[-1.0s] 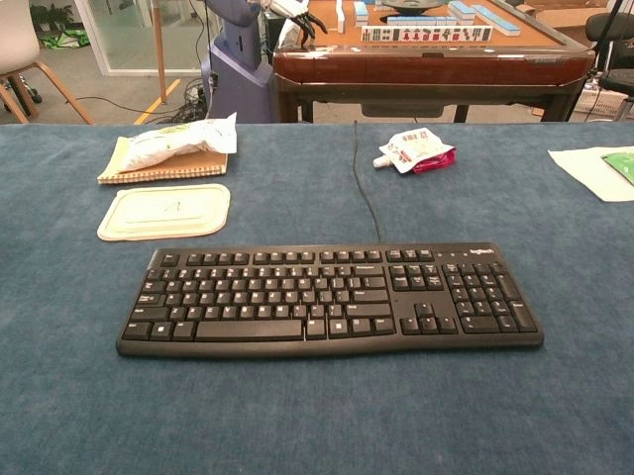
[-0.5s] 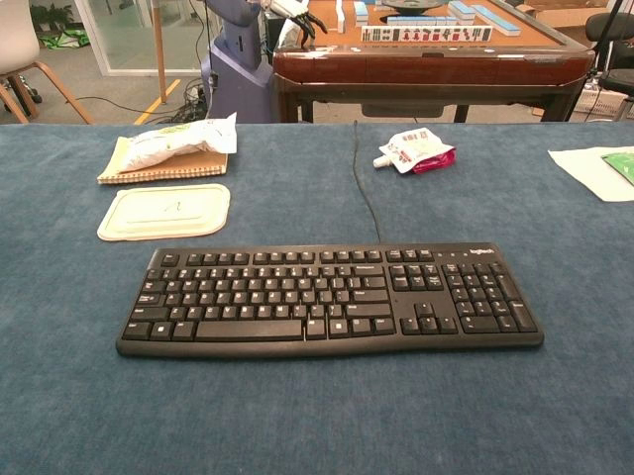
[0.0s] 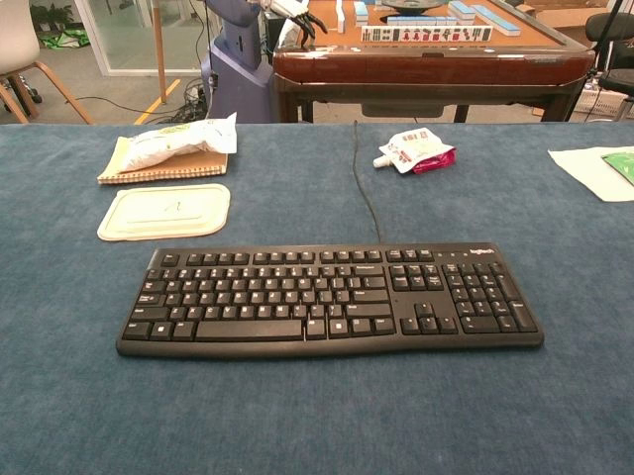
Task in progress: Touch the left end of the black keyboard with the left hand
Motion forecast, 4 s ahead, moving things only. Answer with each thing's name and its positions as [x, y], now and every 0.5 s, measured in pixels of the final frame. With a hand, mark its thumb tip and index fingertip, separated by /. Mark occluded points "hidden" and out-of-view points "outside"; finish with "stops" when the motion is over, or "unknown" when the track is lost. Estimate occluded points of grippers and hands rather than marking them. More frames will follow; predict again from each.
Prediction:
left robot hand: outside [41, 224]/[125, 199] [90, 247]/[167, 228] [148, 274]/[217, 261] [176, 288]/[238, 278] [176, 295]/[236, 287] [167, 282]/[224, 271] [108, 209]/[167, 180] outside

